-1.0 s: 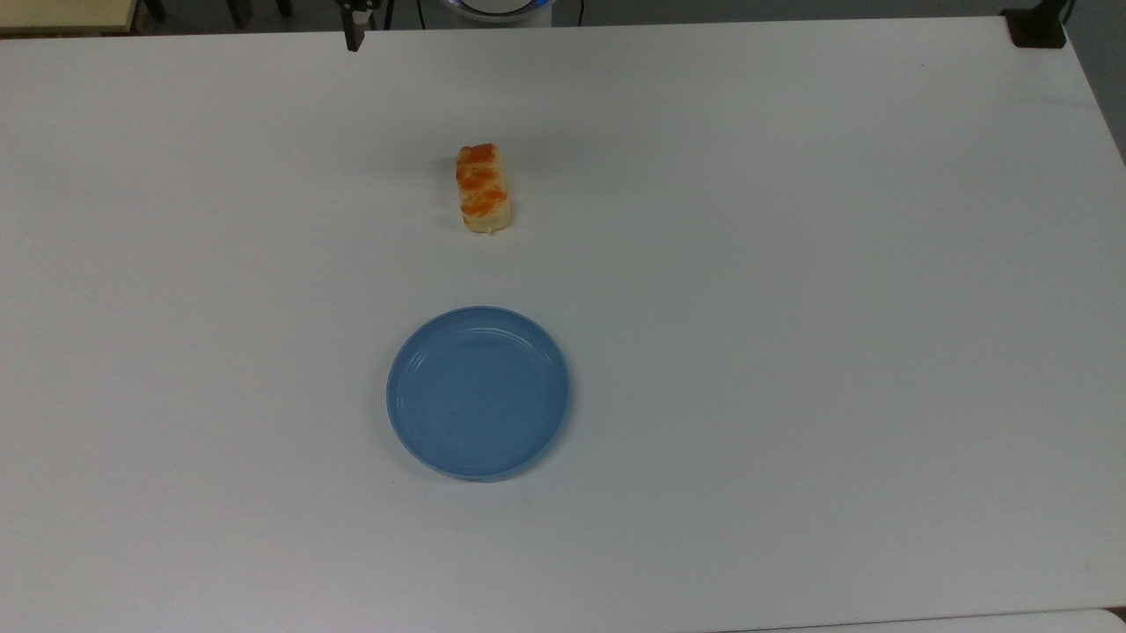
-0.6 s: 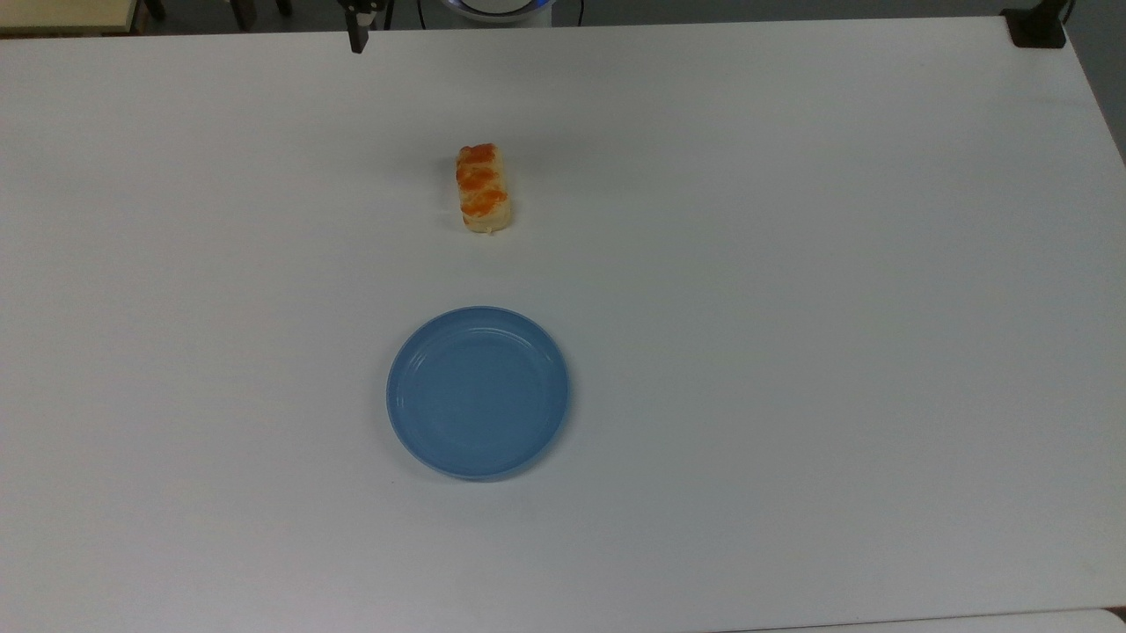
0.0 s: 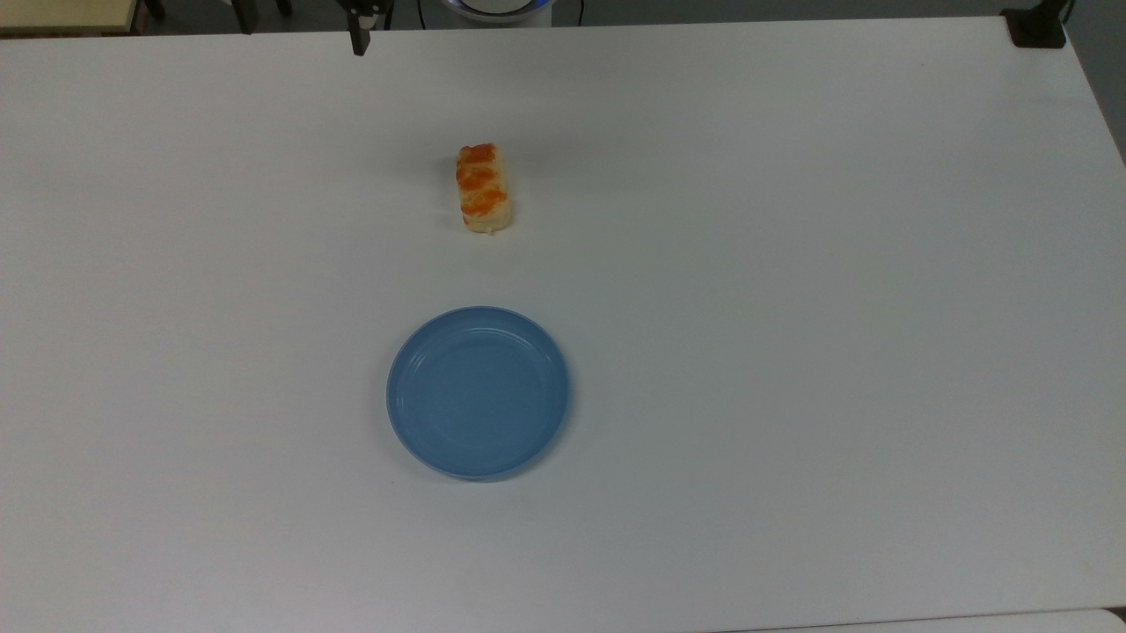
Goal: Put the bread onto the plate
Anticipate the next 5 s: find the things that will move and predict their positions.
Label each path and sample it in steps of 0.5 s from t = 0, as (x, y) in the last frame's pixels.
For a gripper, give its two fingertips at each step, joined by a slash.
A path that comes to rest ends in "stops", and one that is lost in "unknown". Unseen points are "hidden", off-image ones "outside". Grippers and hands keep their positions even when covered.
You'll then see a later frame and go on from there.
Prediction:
golden bread loaf: (484, 188) (484, 188) (484, 188) (484, 188) (484, 188) (484, 188) (484, 188) (485, 188) (474, 201) (436, 228) (427, 329)
gripper: (256, 27)/(357, 46) (258, 30)/(358, 48) (258, 30)/(359, 49) (261, 31)/(362, 49) (268, 31)/(370, 46) (335, 29)/(424, 21) (397, 131)/(474, 126) (449, 172)/(520, 171) (477, 205)/(517, 207) (419, 228)/(462, 234) (410, 333)/(452, 342)

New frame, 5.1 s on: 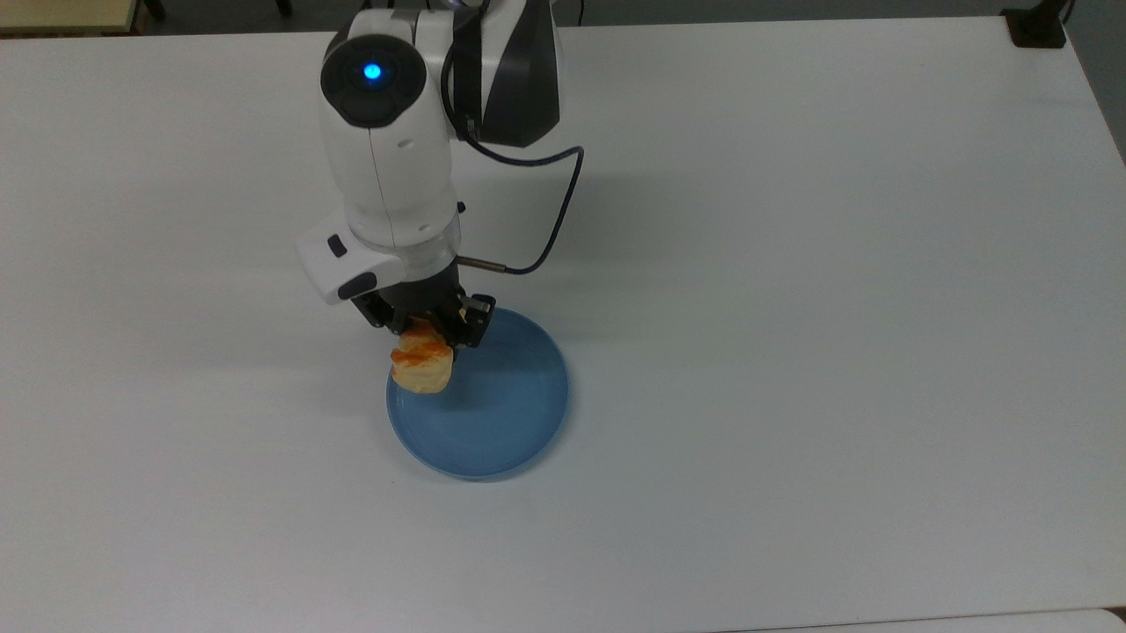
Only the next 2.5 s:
golden bread loaf: (426, 350) (435, 379) (436, 392) stops
gripper: (411, 346)/(452, 354) (414, 371)/(473, 387) (406, 367)/(482, 391) (338, 191)/(422, 226) (278, 11)/(369, 46) (278, 20)/(381, 33)

